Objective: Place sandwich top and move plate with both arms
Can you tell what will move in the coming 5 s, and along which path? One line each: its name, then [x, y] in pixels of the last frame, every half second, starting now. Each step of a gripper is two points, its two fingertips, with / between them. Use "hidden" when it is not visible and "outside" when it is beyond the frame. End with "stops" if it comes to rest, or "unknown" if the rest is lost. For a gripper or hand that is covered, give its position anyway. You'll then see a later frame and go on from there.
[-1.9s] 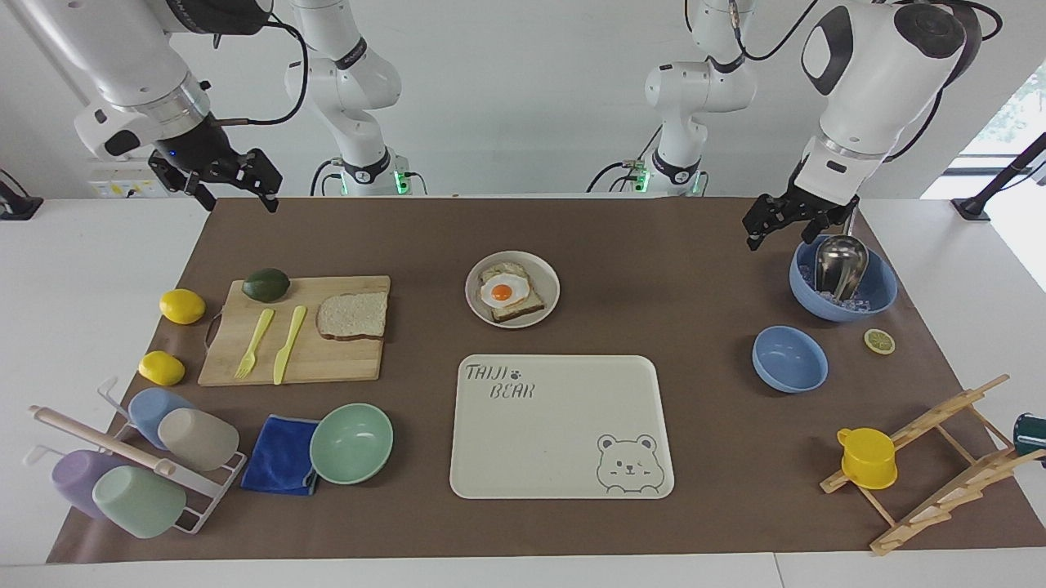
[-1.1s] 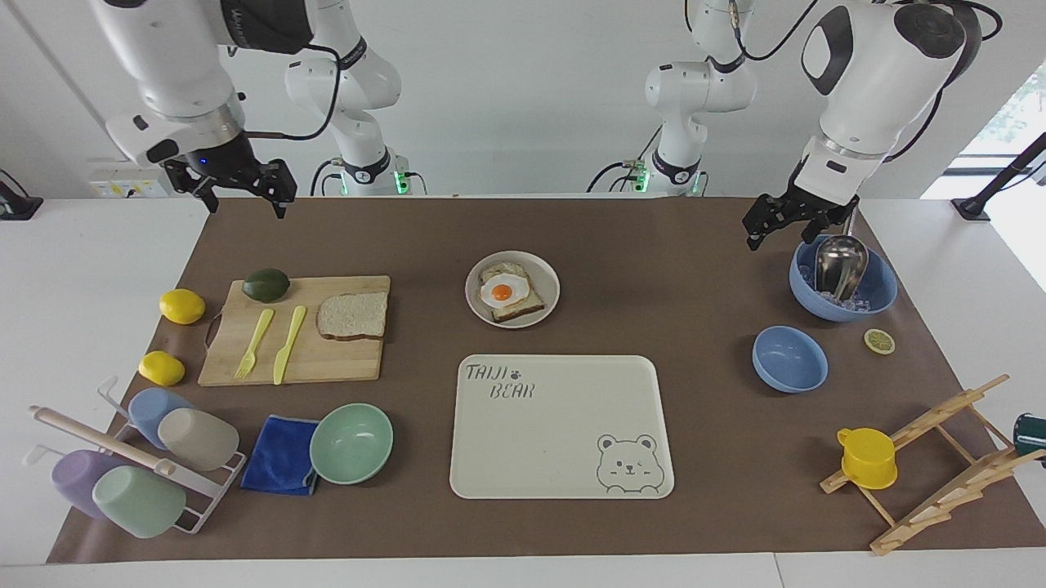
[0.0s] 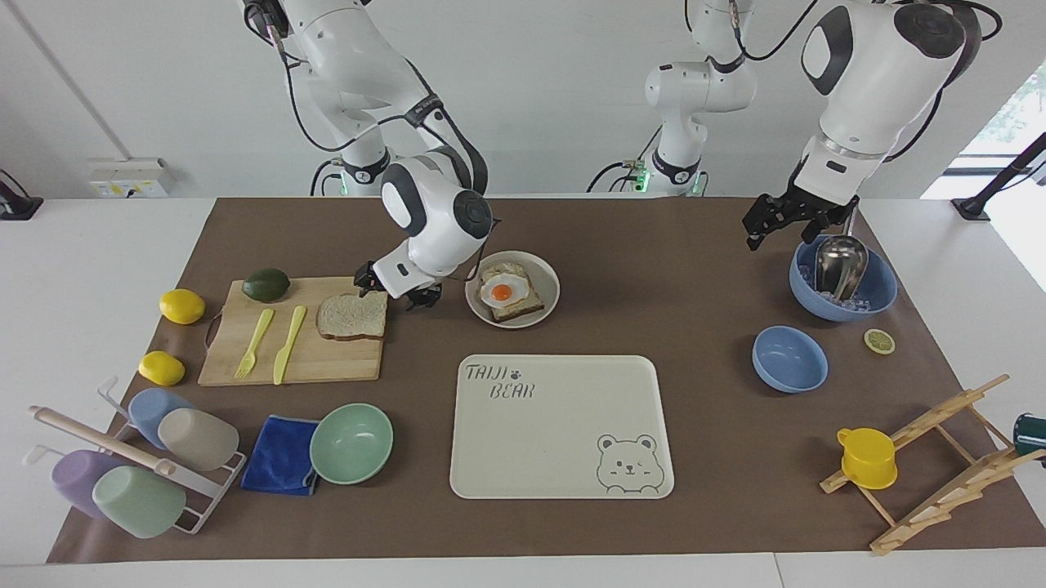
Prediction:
plain bread slice: [351, 315] [351, 315] [351, 315] [348, 316] [349, 316] [371, 309] [422, 289] [477, 284] [498, 283] [506, 282] [512, 288]
robot's left gripper: [756, 245]/[807, 239] [756, 245]/[806, 239] [756, 245]/[807, 239] [758, 246]/[808, 239] [763, 246]/[813, 239] [763, 247]/[813, 239] [778, 247]/[827, 238] [796, 250]/[843, 239] stops
robot's right gripper: [363, 293]/[405, 306] [364, 301]/[404, 311] [361, 304]/[393, 312] [368, 307]/[385, 312] [370, 309]/[374, 311] [384, 294]/[388, 296] [439, 265]/[443, 266] [497, 266]/[500, 267] [511, 262]/[514, 263] [521, 264]/[524, 265] [527, 268]/[548, 270]

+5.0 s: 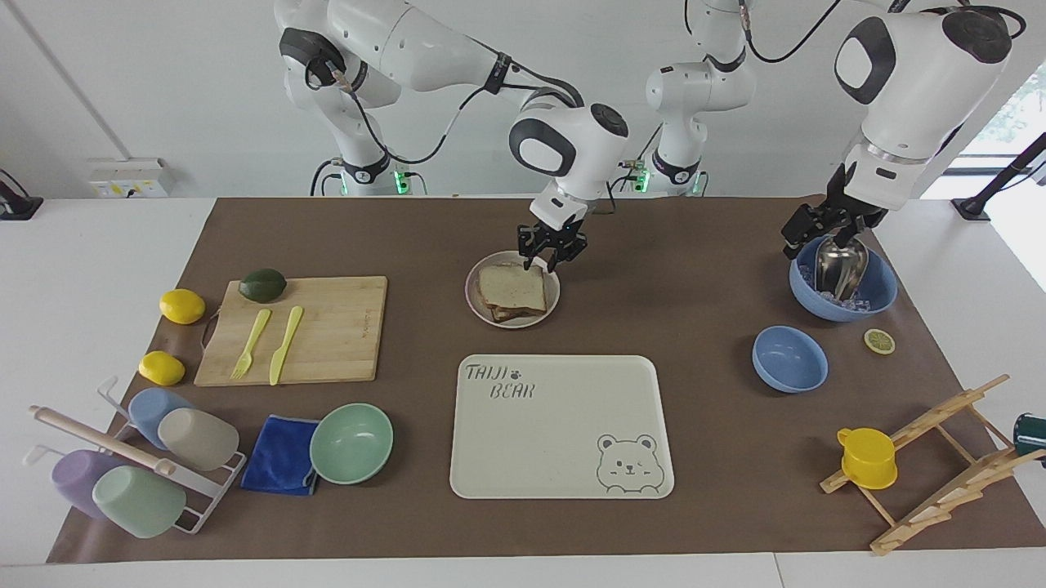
robot's left gripper: [794, 254]/[840, 243] [793, 254]/[840, 243] [770, 266]/[815, 257] [726, 276]/[769, 269] [674, 292]/[716, 288] [616, 302]/[657, 300] [570, 292]/[611, 294] [558, 287]/[595, 288] [552, 289]/[584, 290] [548, 288]/[572, 289] [549, 291]/[563, 291]
robot's right gripper: [526, 268]/[546, 270] [524, 277]/[556, 281] [430, 260]/[473, 263] [293, 217]/[344, 217] [227, 200]/[286, 203] [216, 206]/[274, 207] [216, 206]/[274, 207] [191, 202]/[248, 206] stops

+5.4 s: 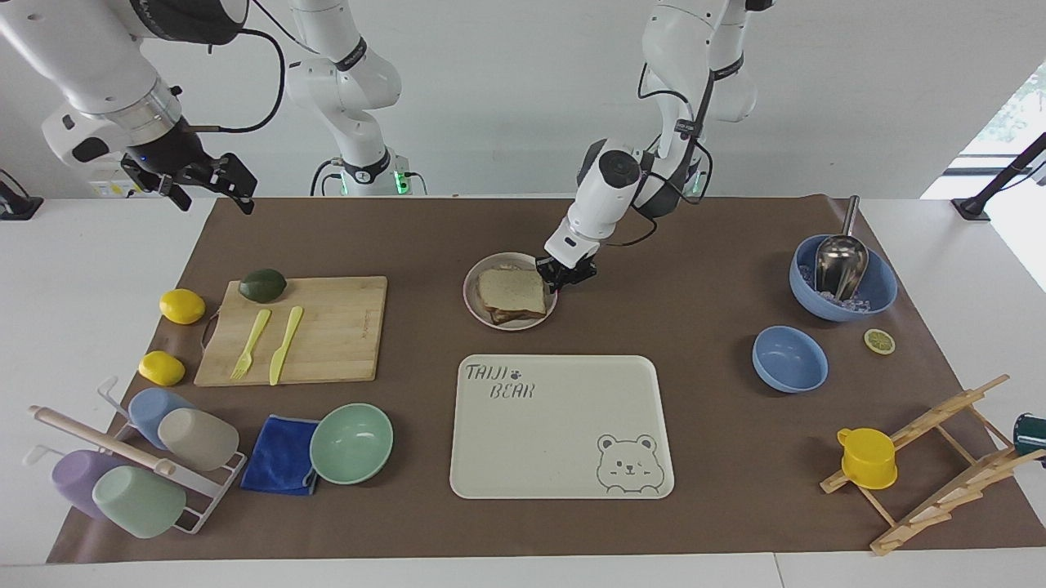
plain bread slice: [510, 291] [521, 297] [539, 307] [566, 363] [572, 408] [572, 417] stops
round white plate: [510, 291] [519, 297] [537, 304] [559, 359] [565, 403] [565, 415] stops
bread slice with fried egg: [508, 296] [518, 302] [535, 311] [558, 364] [562, 408] [562, 419] stops
robot's left gripper: [550, 291]/[554, 291] [559, 293]/[561, 293] [581, 293]/[583, 293] [609, 343]/[610, 343] [612, 388]/[614, 387] [610, 397]/[619, 394] [627, 403]/[664, 391] [721, 354]/[762, 340] [770, 273]/[817, 264] [754, 219]/[803, 214] [744, 223]/[793, 220]

